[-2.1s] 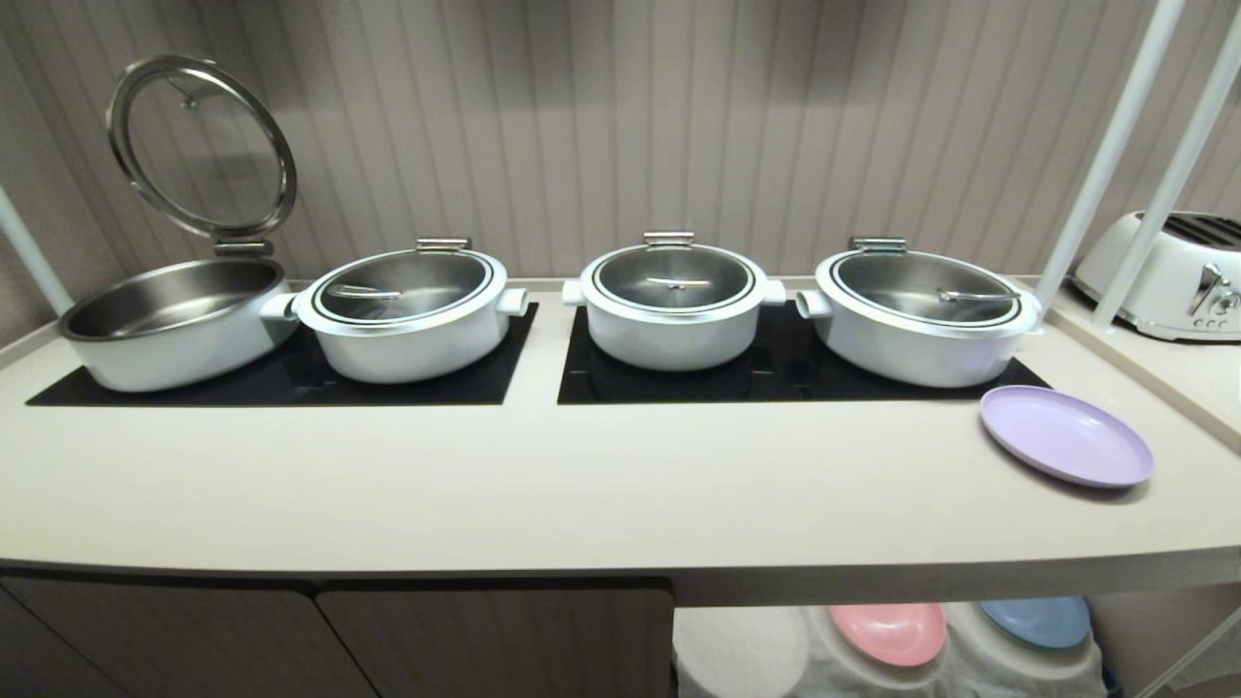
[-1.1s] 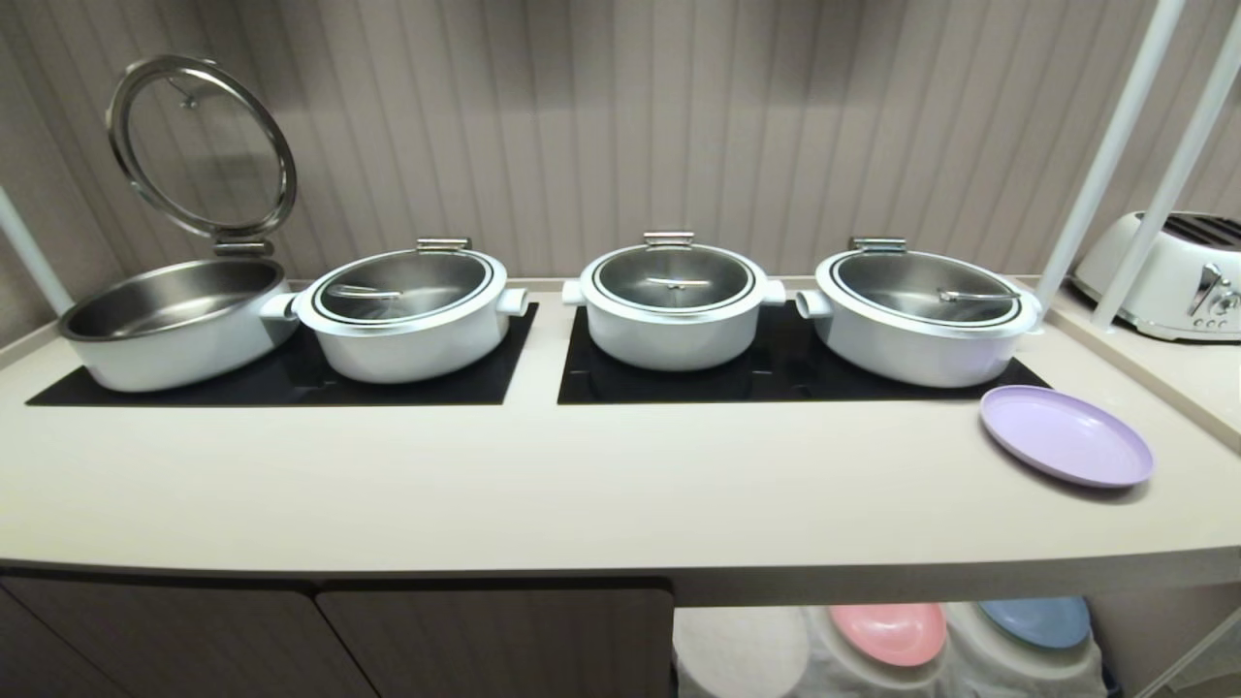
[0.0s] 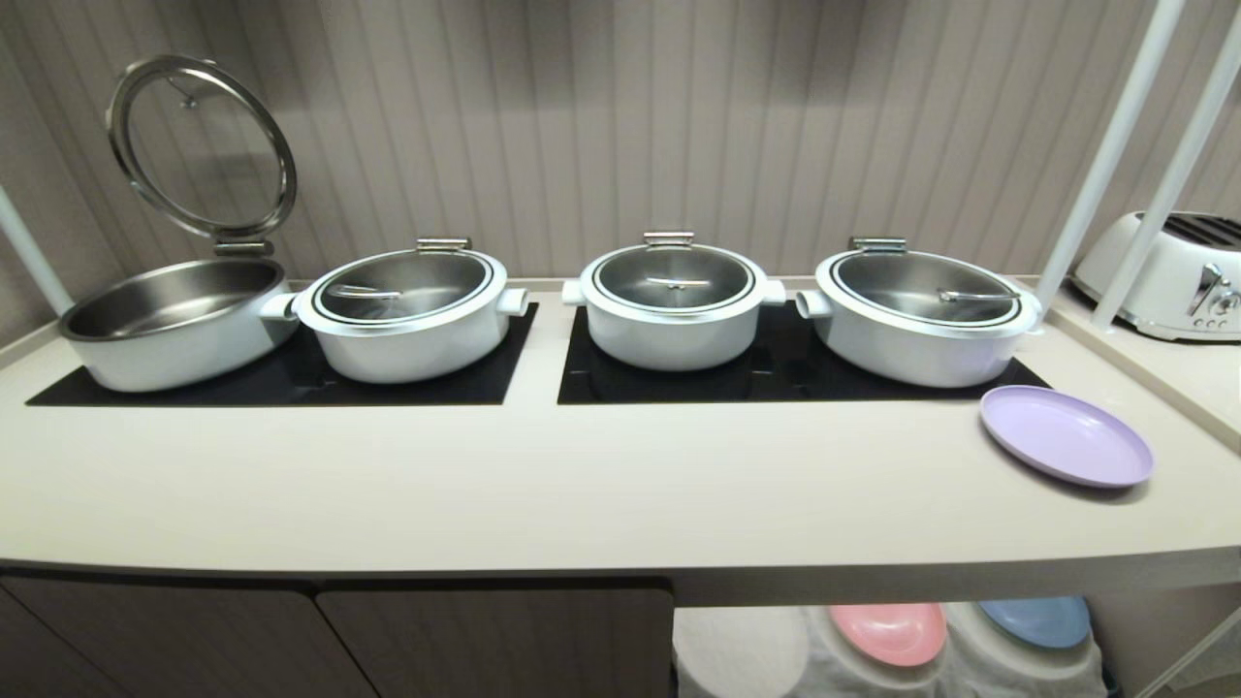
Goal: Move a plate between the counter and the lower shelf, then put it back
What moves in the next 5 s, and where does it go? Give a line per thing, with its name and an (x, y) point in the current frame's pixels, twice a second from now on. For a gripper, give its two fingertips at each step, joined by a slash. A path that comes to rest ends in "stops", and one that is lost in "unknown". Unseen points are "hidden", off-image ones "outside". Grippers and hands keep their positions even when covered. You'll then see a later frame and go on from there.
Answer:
purple plate: (1065, 434) (1065, 434) (1030, 436) (986, 438) (942, 440) (895, 441) (873, 442) stops

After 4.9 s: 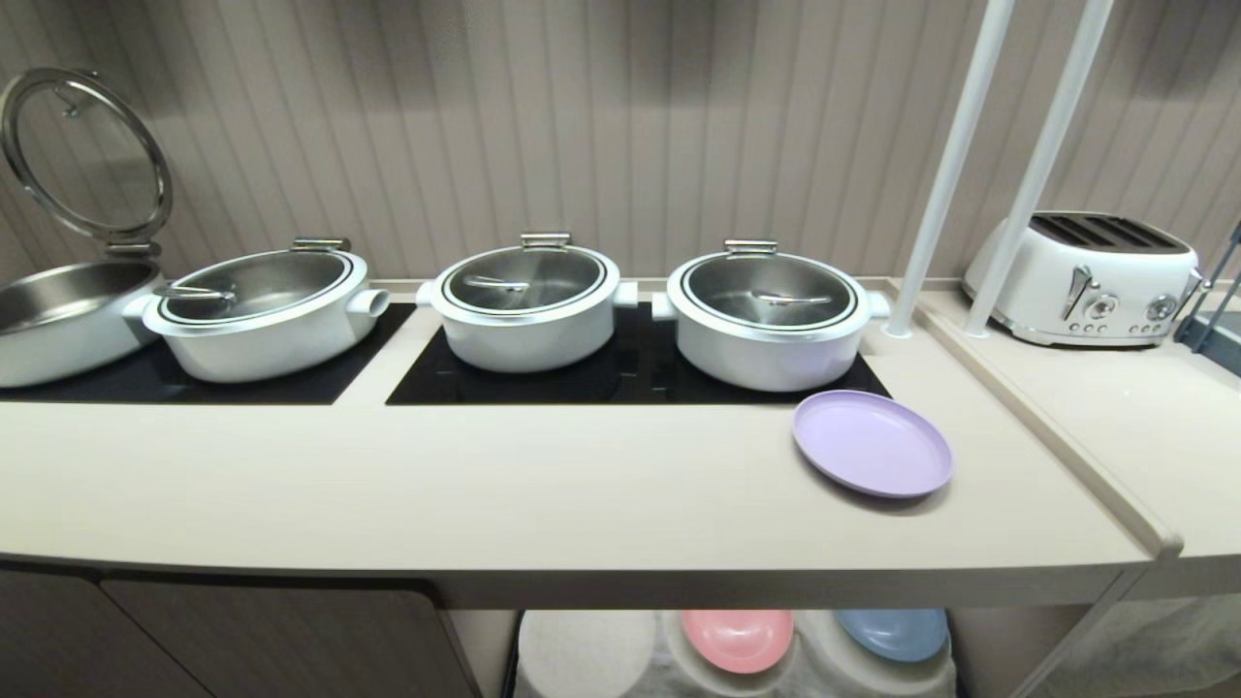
robot's right gripper: outside outside outside outside outside (1106, 409)/(1110, 409) (1033, 437)/(1036, 438) (1004, 425)/(1007, 425) (969, 427)/(1011, 435) (949, 433)/(1014, 440) (929, 442)/(998, 442)

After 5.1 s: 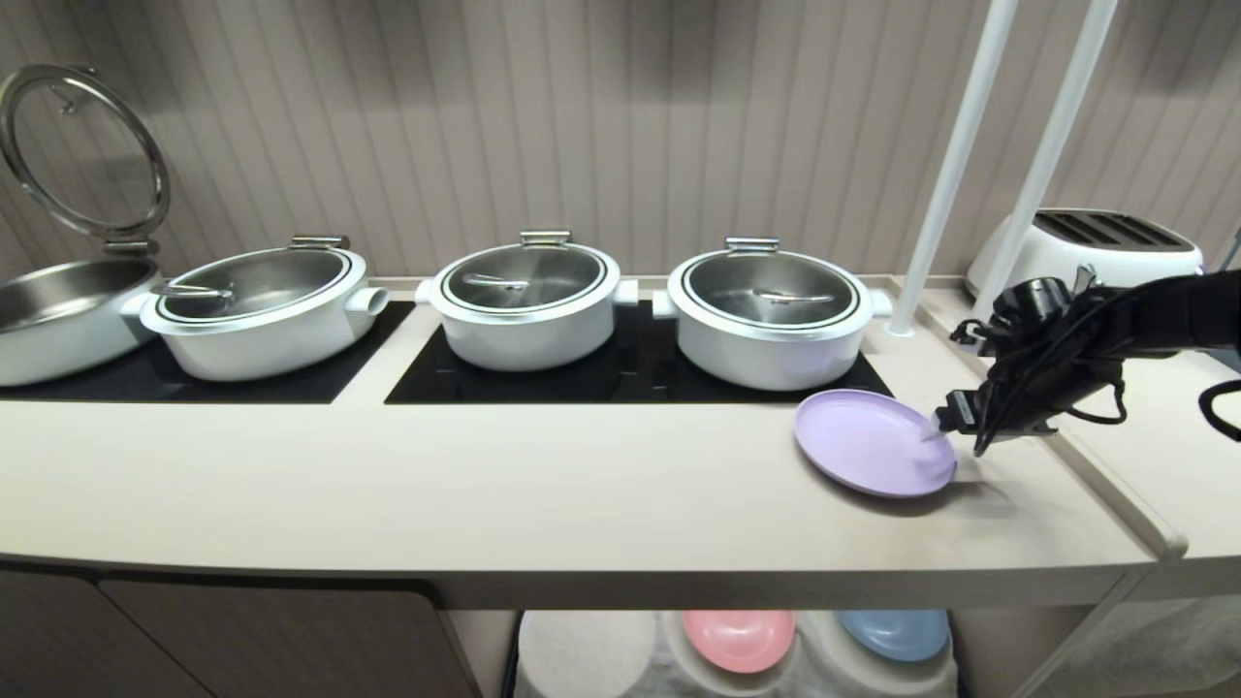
purple plate: (873, 442) (873, 442) (873, 442) (874, 441) (878, 441) (883, 447) (898, 462) (920, 496) (940, 526) (959, 569) (977, 623)
robot's right gripper: (925, 441)/(994, 441) (911, 440)/(982, 439) (909, 445)/(980, 444) (925, 450)/(966, 450) (942, 450)/(948, 450) (951, 446)/(957, 446) (974, 452)/(979, 453) (1005, 484)/(1011, 484) (1035, 518)/(1041, 519) (1073, 572)/(1079, 574) (1108, 655)/(1114, 657)

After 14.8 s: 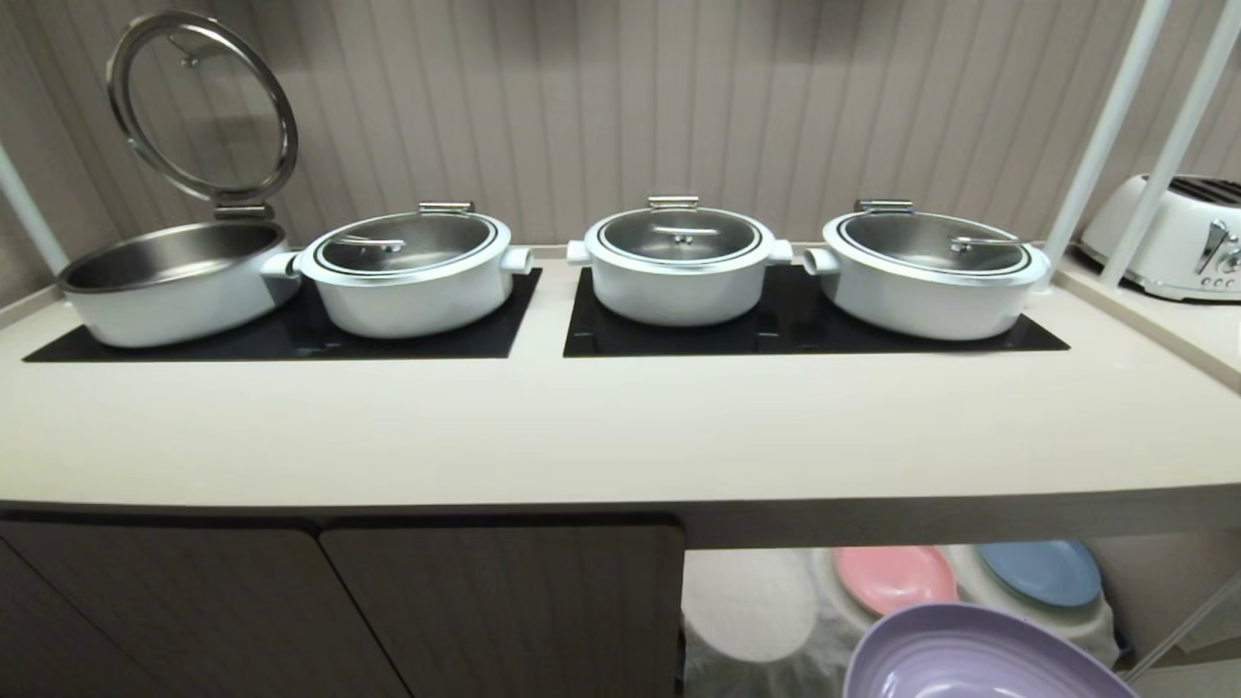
purple plate: (1006, 696) (1006, 696) (1006, 696) (1006, 696) (1006, 696) (1006, 696) (1006, 696) (1006, 694) (1004, 677) (994, 636) (963, 591)
robot's right gripper: outside outside outside outside outside outside outside outside outside (1129, 664)/(1135, 667) (1077, 606)/(1083, 609)

